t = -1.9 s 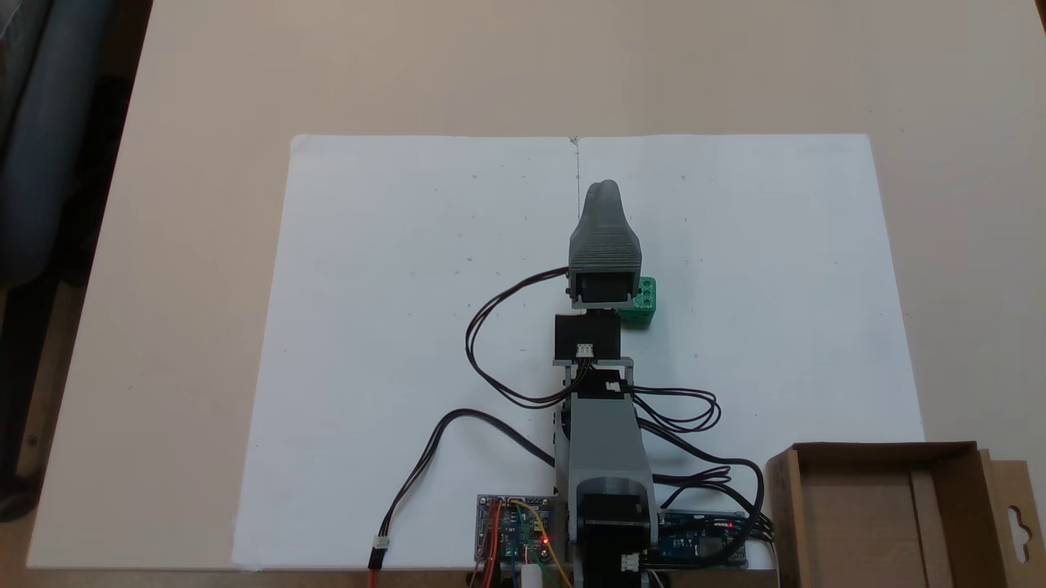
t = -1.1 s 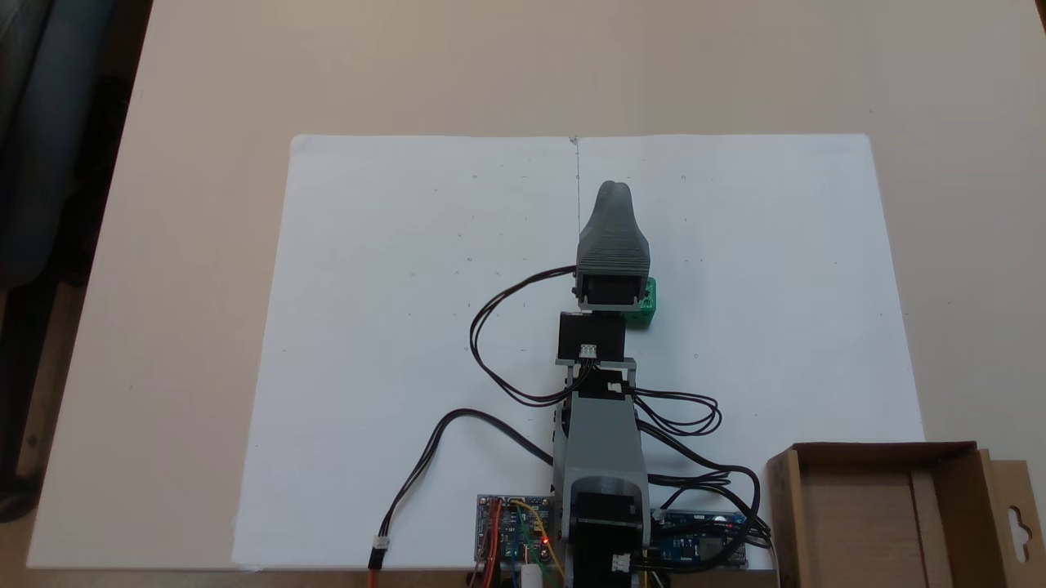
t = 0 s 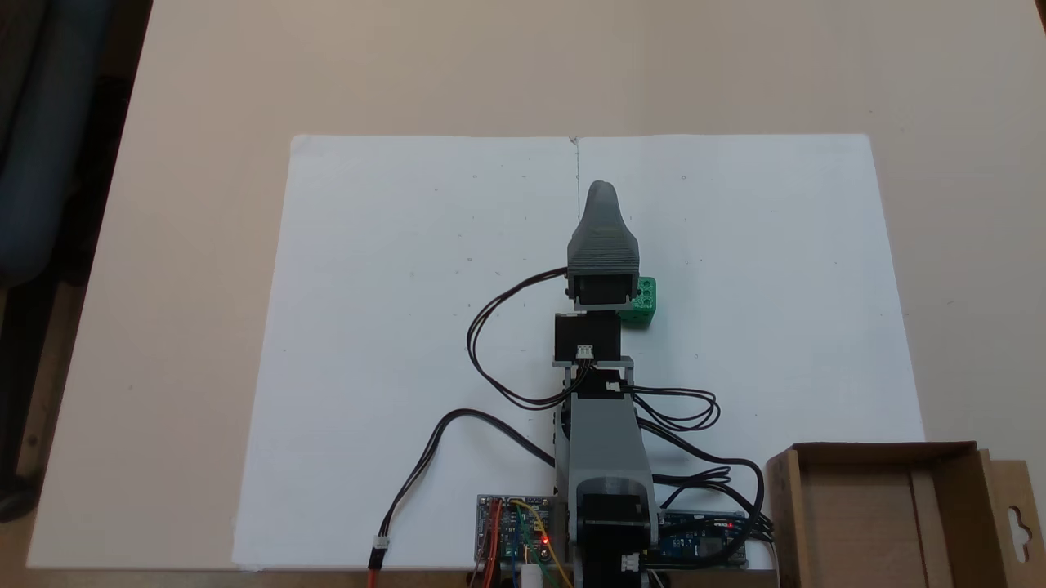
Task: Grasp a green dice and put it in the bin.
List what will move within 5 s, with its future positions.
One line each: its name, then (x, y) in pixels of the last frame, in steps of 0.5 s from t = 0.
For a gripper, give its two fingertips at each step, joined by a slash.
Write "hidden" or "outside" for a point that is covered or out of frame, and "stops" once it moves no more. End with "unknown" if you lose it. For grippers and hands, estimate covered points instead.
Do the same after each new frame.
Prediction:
gripper: (602, 197)/(596, 194) (602, 197)/(596, 194) (600, 186)/(597, 217) (607, 135)/(604, 186) (578, 167)/(582, 239) (584, 248)/(588, 318) (609, 246)/(609, 316) (636, 244)/(634, 314) (644, 236)/(641, 301) stops

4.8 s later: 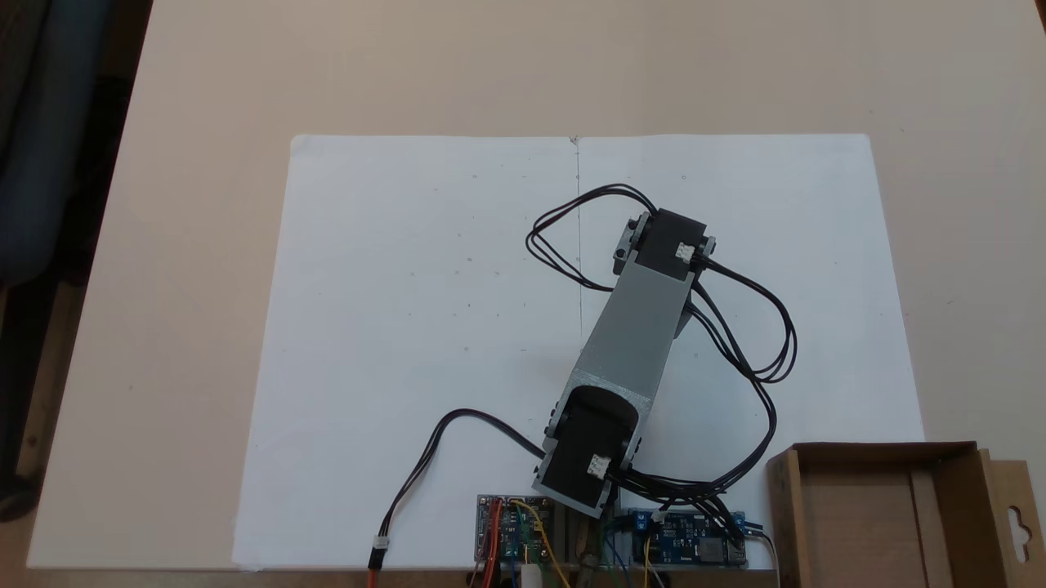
gripper: (644, 234)/(645, 297) (640, 235)/(643, 296) (634, 236)/(639, 295) (643, 232)/(638, 291) (639, 235)/(635, 293) (635, 247)/(631, 304) (635, 248)/(630, 305) (632, 253)/(629, 308) stops

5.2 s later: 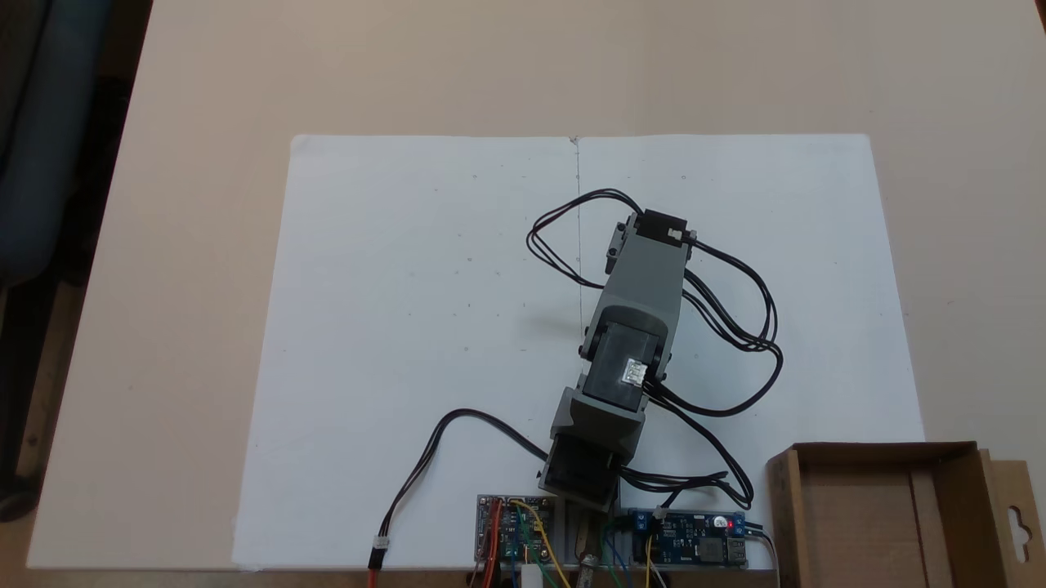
gripper: (627, 261)/(628, 308) (630, 276)/(630, 303) (632, 270)/(632, 296) (663, 196)/(661, 225) (876, 289)/(849, 312) (955, 470)/(916, 475) (994, 488)/(926, 496) (929, 167)/(874, 216) (653, 72)/(643, 135) (604, 170)/(601, 224) (581, 215)/(582, 262)

